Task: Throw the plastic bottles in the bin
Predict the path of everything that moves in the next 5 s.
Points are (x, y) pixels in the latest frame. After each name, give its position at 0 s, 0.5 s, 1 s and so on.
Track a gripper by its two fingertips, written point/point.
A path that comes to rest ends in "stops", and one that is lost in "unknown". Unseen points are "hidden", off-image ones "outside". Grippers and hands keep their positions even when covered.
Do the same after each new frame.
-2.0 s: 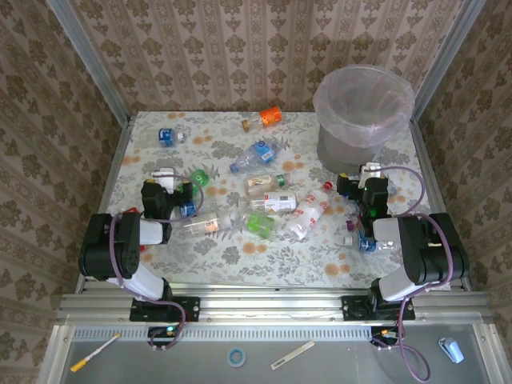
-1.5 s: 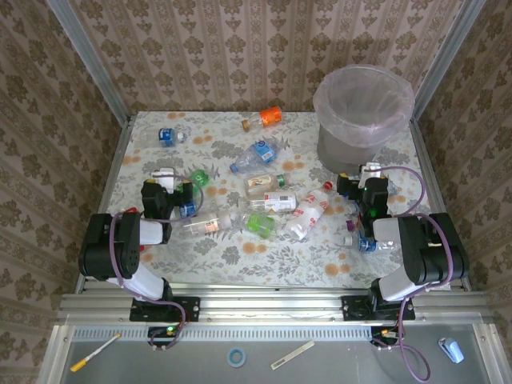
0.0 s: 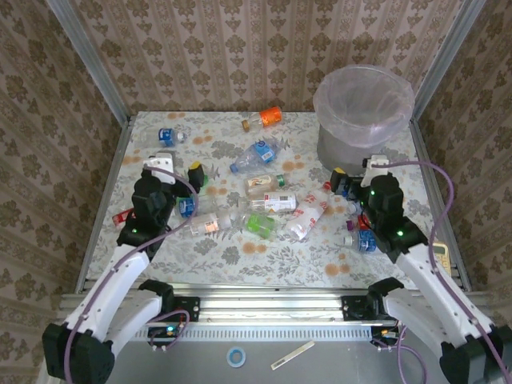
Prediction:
red-capped bottle with white and red label: (308, 212) (308, 212) (308, 212) (308, 212) (310, 209) (316, 203) (323, 191) (331, 170) (340, 143) (348, 123) (358, 125)
robot's left gripper: (162, 164)/(193, 163) (176, 189)/(206, 192) (178, 197)/(207, 203) (174, 207)/(203, 213) (174, 211)/(203, 217) (173, 210)/(202, 216) (171, 207)/(200, 217) (171, 205)/(198, 218) (171, 205)/(199, 218) (172, 204)/(199, 217) (176, 204)/(203, 216)
robot's right gripper: (340, 169)/(372, 169) (332, 203)/(360, 208) (307, 216)/(331, 226) (300, 207)/(320, 218) (303, 205)/(316, 213) (307, 202)/(312, 205) (315, 187)/(320, 189) (318, 182)/(322, 182) (321, 172)/(325, 171) (347, 102)/(353, 103) (357, 75)/(380, 87)

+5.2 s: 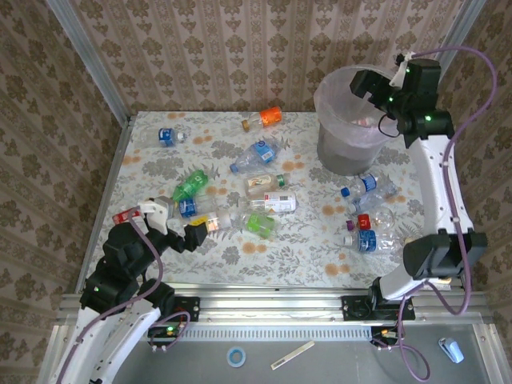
robot's right gripper: (359, 79)/(384, 92) (355, 102)/(381, 115) (353, 144)/(379, 155) (357, 186)/(382, 202) (370, 203)/(390, 222) (380, 202)/(396, 221) (379, 201)/(395, 220) (376, 205)/(392, 223) (373, 209)/(388, 226) (376, 203)/(389, 219) (377, 199)/(390, 215)

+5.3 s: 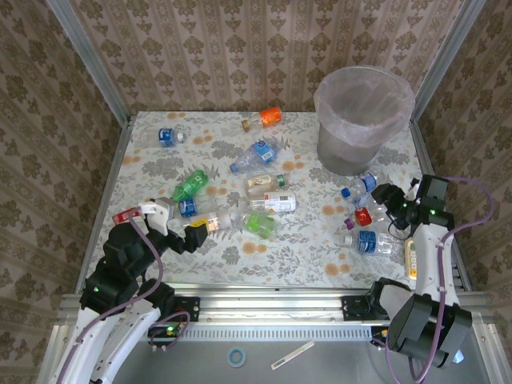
purple-capped bottle with red label: (372, 212) (369, 202) (363, 186) (346, 180) (329, 173) (318, 170) hidden hidden hidden hidden hidden
robot's right gripper: (377, 194)/(389, 209) (375, 182)/(386, 195) (368, 164)/(379, 172) (340, 152)/(355, 156) (313, 153)/(331, 152) (319, 130)/(340, 130) (366, 64)/(398, 75) (383, 88)/(417, 99) (372, 133)/(403, 146) (365, 168)/(394, 183) (353, 210)/(378, 228)

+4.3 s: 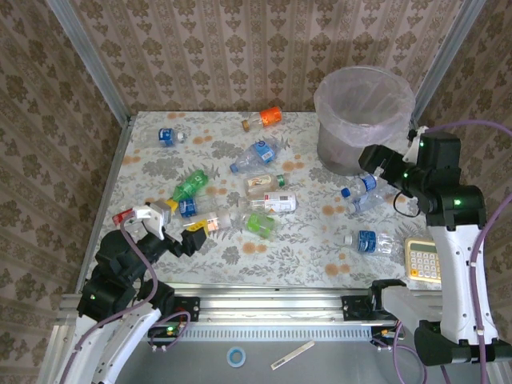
white-capped bottle with blue label: (374, 243) (374, 243) (374, 243) (374, 242) (373, 239) (372, 238) (372, 239) (370, 236) (367, 226) (360, 202) (358, 142)
robot's right gripper: (368, 155)/(397, 169) (360, 191)/(387, 207) (355, 218)/(379, 238) (361, 226)/(378, 252) (367, 225)/(380, 251) (367, 226)/(379, 250) (369, 228)/(378, 246) (364, 228)/(374, 242) (361, 221)/(372, 234) (354, 193)/(365, 202) (356, 130)/(367, 138)

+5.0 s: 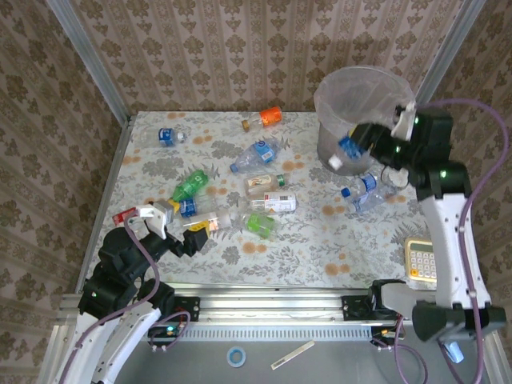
clear bluish bottle with pale label: (374, 198) (374, 198) (374, 198) (374, 198) (374, 198) (374, 198) (374, 199) (373, 201) (372, 203) (370, 205) (363, 203)
robot's right gripper: (355, 132)/(367, 140) (374, 78)/(394, 99) (388, 120)/(410, 141) (395, 157)/(413, 181) (393, 173)/(407, 198) (390, 184)/(399, 207) (382, 188)/(391, 209) (380, 191)/(388, 210) (380, 196)/(386, 208) (375, 200)/(380, 211) (373, 191)/(378, 200)

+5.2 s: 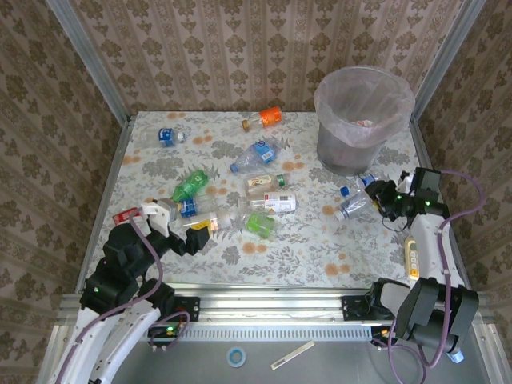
clear bluish bottle with pale label: (359, 202) (335, 204) (315, 210) (313, 205) (321, 202) (342, 195) (346, 193) (346, 182) (364, 99) (346, 120) (346, 122)
robot's left gripper: (180, 207)/(207, 220) (180, 207)/(207, 220) (180, 207)/(207, 220) (190, 204)/(215, 217) (228, 201)/(250, 226) (245, 192)/(268, 221) (229, 194)/(253, 223) (229, 197)/(252, 226) (226, 200)/(249, 228) (226, 203)/(248, 231) (222, 204)/(245, 231)
robot's right gripper: (367, 190)/(372, 198) (335, 191)/(341, 196) (311, 200)/(319, 201) (310, 192)/(319, 192) (317, 188)/(325, 188) (346, 184)/(353, 187) (349, 179)/(355, 183) (351, 168)/(357, 173) (370, 74)/(385, 96) (399, 111)/(416, 134) (399, 152)/(411, 177)

